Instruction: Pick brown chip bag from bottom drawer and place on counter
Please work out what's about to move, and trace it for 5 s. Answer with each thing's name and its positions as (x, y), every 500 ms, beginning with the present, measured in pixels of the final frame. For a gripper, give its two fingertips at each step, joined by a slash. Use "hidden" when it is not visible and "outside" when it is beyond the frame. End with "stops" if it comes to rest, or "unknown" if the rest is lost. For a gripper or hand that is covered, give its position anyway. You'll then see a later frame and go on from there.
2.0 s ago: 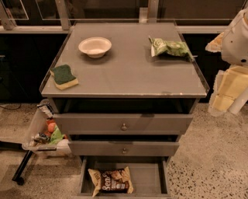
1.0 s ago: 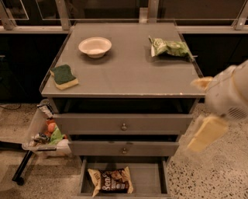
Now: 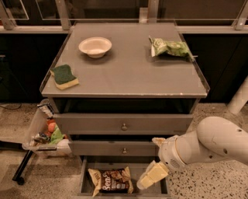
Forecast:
robot gripper: (140, 186)/(153, 140) (138, 190)/(152, 146) (132, 197)/(151, 163) (130, 195)/(146, 162) (125, 193)/(139, 163) (123, 191)/(139, 162) (122, 185)/(138, 157) (120, 186)/(138, 157) (116, 187)/(134, 159) (114, 188)/(131, 160) (112, 188)/(130, 162)

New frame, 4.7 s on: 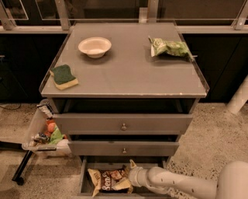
brown chip bag: (111, 181) (111, 181) (111, 181) (110, 180) (110, 179) (110, 178) (110, 178) (110, 179) (115, 174) (120, 167) (120, 164)
robot gripper: (114, 188)/(131, 160) (112, 188)/(130, 162) (110, 188)/(129, 164) (109, 186)/(127, 166) (111, 182)/(121, 170) (113, 179)/(118, 172) (114, 178)/(117, 173) (113, 178)/(117, 174) (119, 171)/(121, 167) (124, 164)/(127, 160) (124, 163)/(126, 159)

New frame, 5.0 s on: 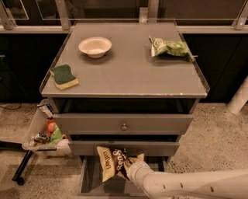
brown chip bag: (120, 164) (119, 171) (118, 177) (112, 180) (101, 181) (100, 178) (99, 160) (104, 132) (114, 118) (118, 110) (128, 94)
robot gripper: (124, 163)/(126, 159) (124, 169)/(126, 165) (124, 175)/(126, 171) (118, 177)/(121, 173) (109, 177)/(111, 173) (109, 175)/(111, 170) (108, 155)/(110, 150) (114, 126)/(116, 121) (125, 110)/(127, 104) (131, 101)/(131, 95) (139, 85)/(139, 78)

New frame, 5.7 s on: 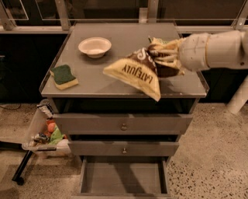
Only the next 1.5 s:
brown chip bag: (144, 68) (134, 58) (124, 47) (117, 40)
robot gripper: (153, 59)/(151, 52) (143, 48)/(142, 41) (133, 37)/(132, 30) (127, 29)/(126, 22)

